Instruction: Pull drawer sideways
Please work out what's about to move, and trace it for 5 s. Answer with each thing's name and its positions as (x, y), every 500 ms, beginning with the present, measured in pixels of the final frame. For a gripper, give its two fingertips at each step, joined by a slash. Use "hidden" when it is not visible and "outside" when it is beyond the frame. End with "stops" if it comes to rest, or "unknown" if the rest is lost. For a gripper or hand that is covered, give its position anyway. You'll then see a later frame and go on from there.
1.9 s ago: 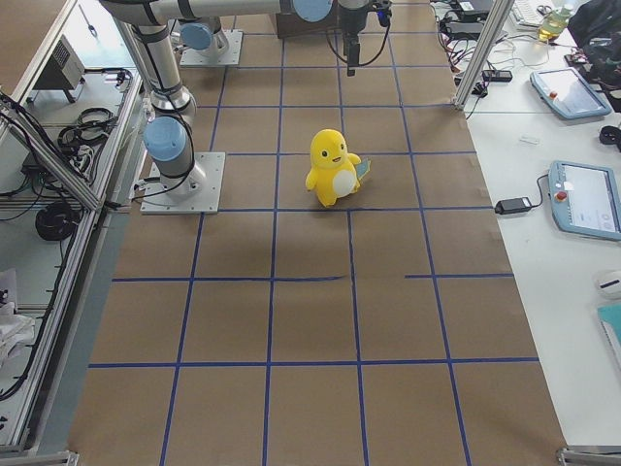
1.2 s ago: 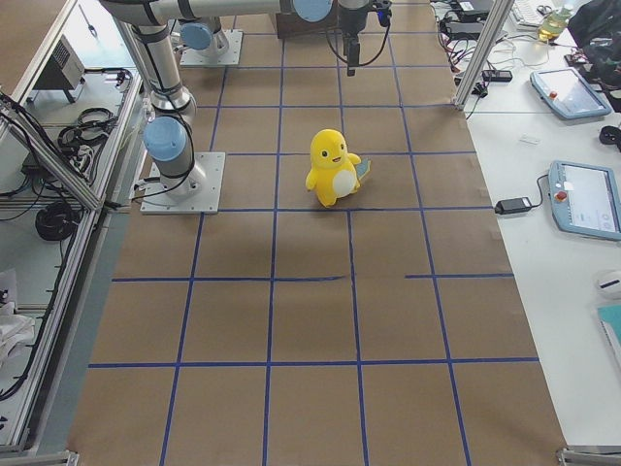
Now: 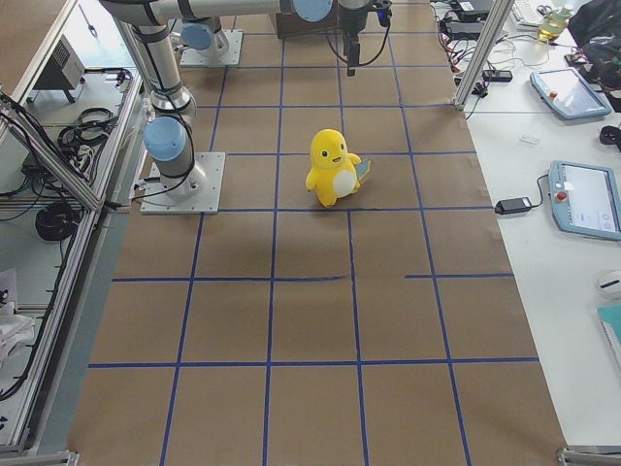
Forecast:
robot's left gripper: outside outside/(339, 10) outside/(332, 16) outside/(327, 18) outside/(329, 11) outside/(325, 12) outside/(324, 13) outside/(324, 12) outside/(323, 8) outside/(321, 11) outside/(320, 15)

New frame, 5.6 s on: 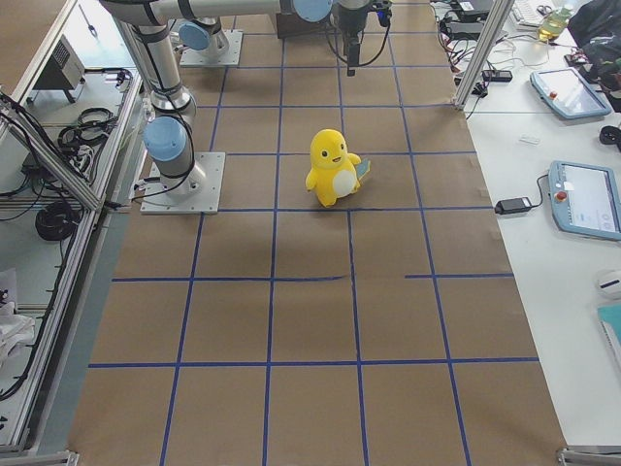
robot's left gripper: outside/(320, 12) outside/(321, 8) outside/(322, 6) outside/(322, 5) outside/(322, 2) outside stops

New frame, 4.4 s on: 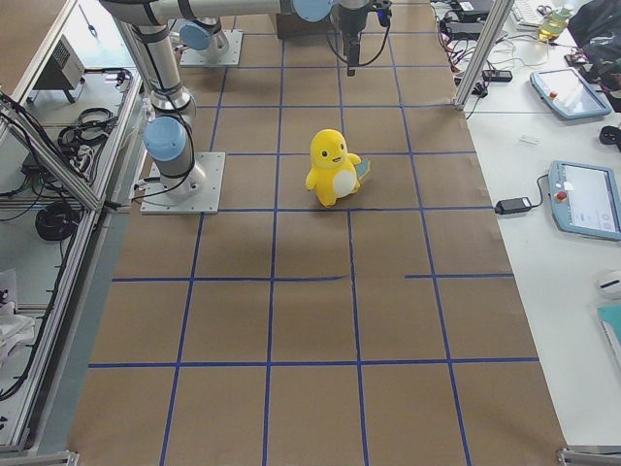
robot's left gripper: outside outside (328, 1)/(328, 2) (330, 3)/(330, 4) (332, 6)/(332, 7) (333, 8)/(333, 9) (334, 11)/(334, 12) (336, 13)/(335, 14) (338, 6)/(333, 19) outside/(335, 18) outside/(335, 5)

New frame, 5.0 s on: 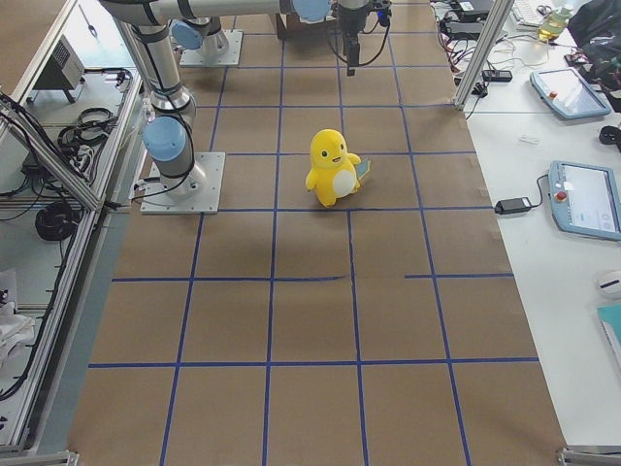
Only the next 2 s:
robot's left gripper: outside/(335, 6) outside/(336, 4) outside outside outside

